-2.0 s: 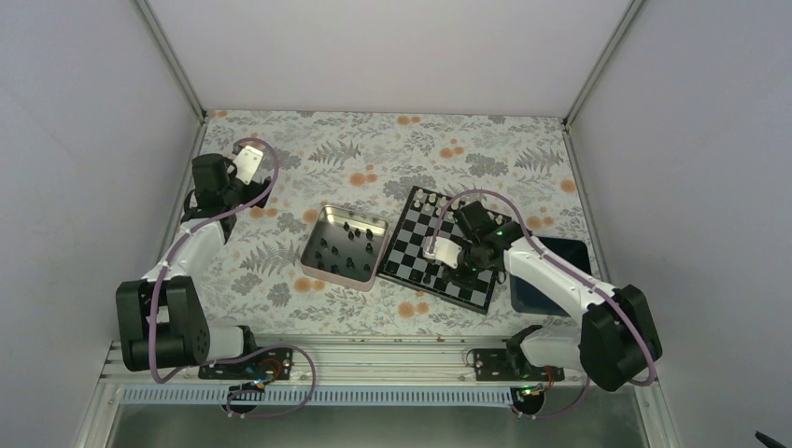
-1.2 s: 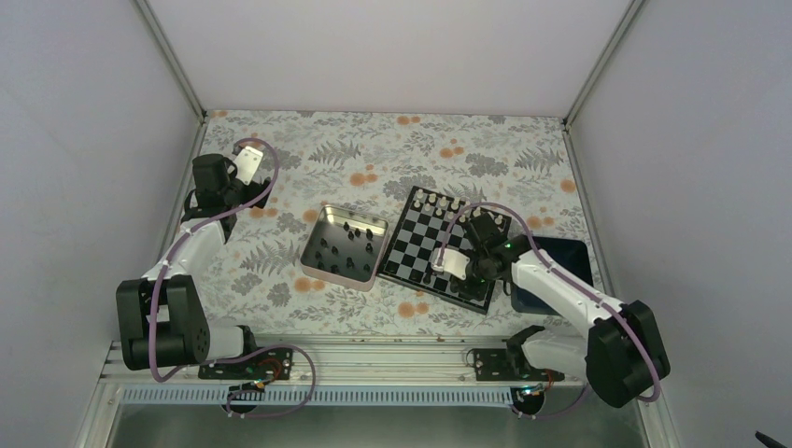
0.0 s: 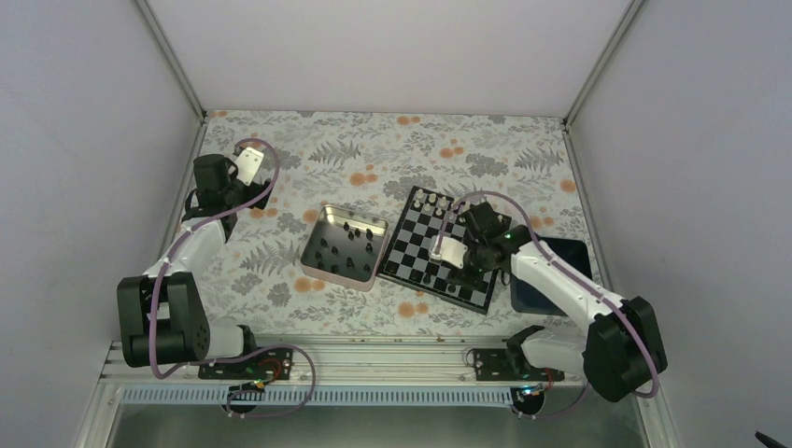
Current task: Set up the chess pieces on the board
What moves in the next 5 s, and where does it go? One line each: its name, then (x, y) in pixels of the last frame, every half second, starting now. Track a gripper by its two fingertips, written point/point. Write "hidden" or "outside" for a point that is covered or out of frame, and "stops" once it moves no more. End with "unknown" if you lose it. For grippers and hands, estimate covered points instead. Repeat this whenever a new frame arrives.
black chess piece: (369, 235) (369, 235) (369, 235) (369, 235) (369, 235) hidden hidden (405, 267) stops
robot's right gripper: (448, 281)/(453, 265) (392, 214)/(397, 197) (362, 229)/(365, 219) (366, 233)/(369, 223) (368, 237)/(371, 231) (372, 229)/(373, 225) (406, 246)/(408, 243) (405, 263)/(406, 260) (404, 269)/(405, 266) stops

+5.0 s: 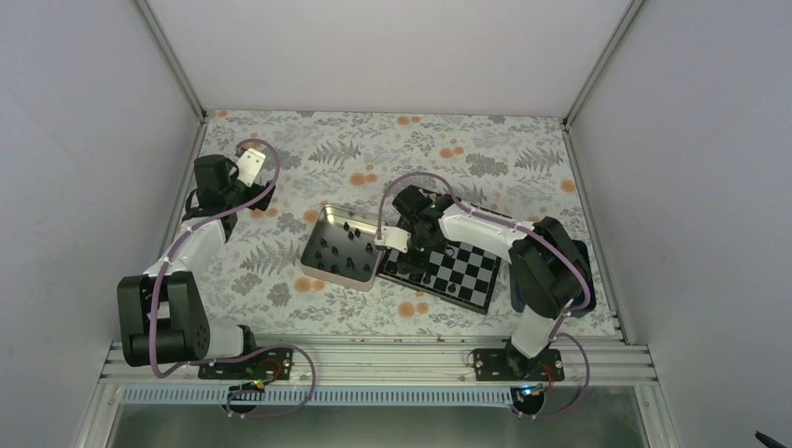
black chess piece: (369, 248) (369, 248) hidden hidden hidden hidden hidden hidden (476, 297) stops
robot's right gripper: (401, 272)/(404, 262) (368, 230)/(372, 214) (368, 249)/(371, 233) (368, 248)/(371, 237) (367, 248)/(367, 245) (425, 209)/(427, 205) (476, 271)/(478, 268) (478, 293)/(479, 289) stops

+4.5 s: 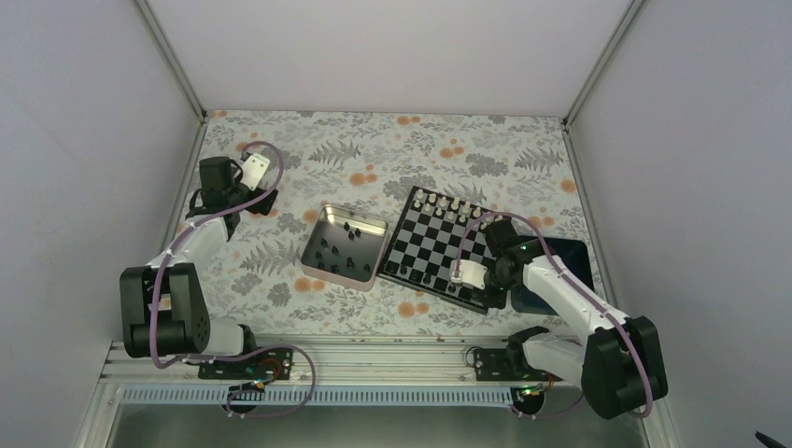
black chess piece: (350, 262) (350, 262) (350, 262) (350, 262) (350, 262) (350, 262) (350, 262) (350, 262) hidden hidden (442, 281)
robot's right gripper: (475, 297)/(475, 294) (475, 297)/(476, 293) (473, 288)/(477, 271) (411, 233)/(416, 214) (363, 239)/(365, 223) (351, 269)/(350, 251) (350, 270)/(350, 256) (350, 262)/(350, 258) (407, 234)/(408, 230) (445, 274)/(446, 271) (440, 280)/(441, 276)

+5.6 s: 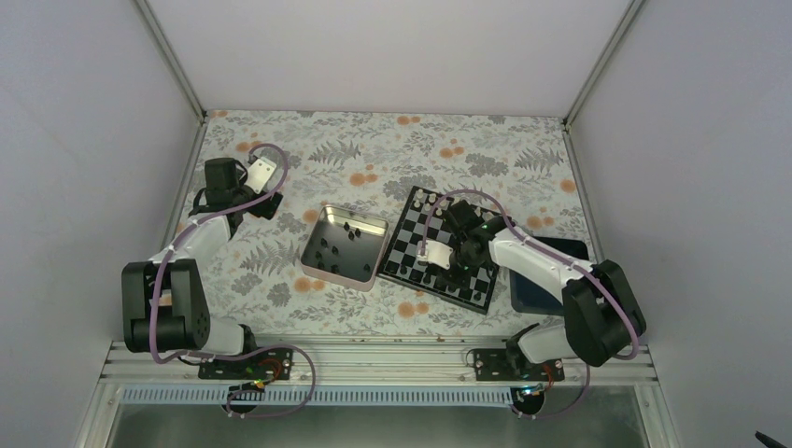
robot's right gripper: (440, 281)/(441, 278) (441, 282)/(442, 278) (442, 283)/(443, 278) (441, 282)/(442, 278) (440, 286)/(442, 273) (424, 242)/(429, 223) (346, 235)/(348, 217) (332, 242)/(332, 228) (334, 247)/(335, 234) (332, 255)/(333, 242) (331, 257)/(331, 244)

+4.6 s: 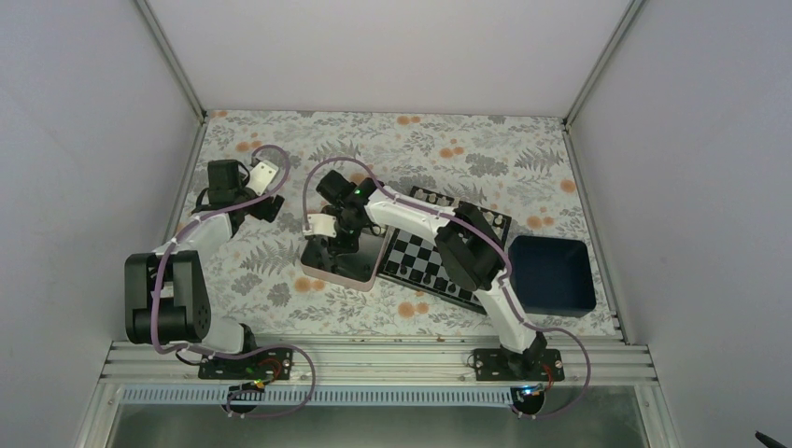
black chess piece: (334, 269) (334, 269) (334, 269) (334, 269) (334, 269) (334, 269) (334, 269) hidden hidden hidden (467, 291)
robot's right gripper: (332, 256)/(332, 243) (332, 258)/(332, 246) (337, 264)/(336, 251) (338, 270)/(337, 256) (337, 271)/(336, 258) (336, 269)/(336, 263) (335, 255)/(335, 252) (386, 226)/(386, 224) (457, 253)/(458, 251) (470, 284)/(471, 281) (469, 290)/(470, 287)

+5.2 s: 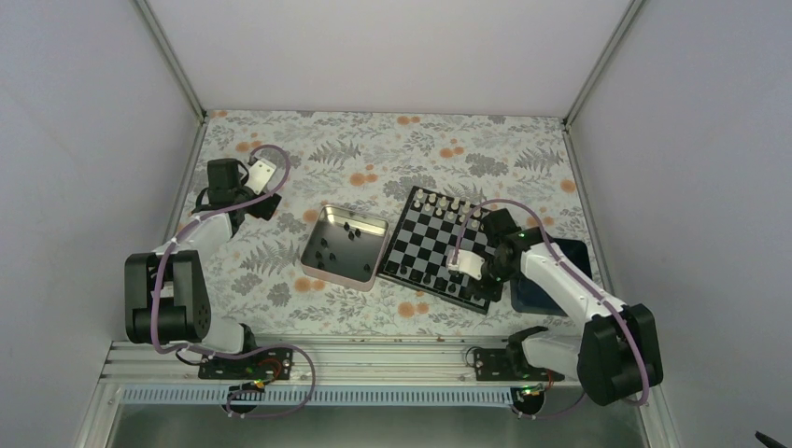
robot's right gripper: (469, 292)/(470, 289) (468, 294)/(469, 291) (467, 293)/(468, 290) (467, 293)/(468, 289) (467, 288)/(470, 274) (418, 227)/(422, 208) (359, 237)/(362, 221) (352, 236)/(354, 220) (350, 236)/(351, 226) (349, 235)/(349, 233) (352, 225)/(353, 223)

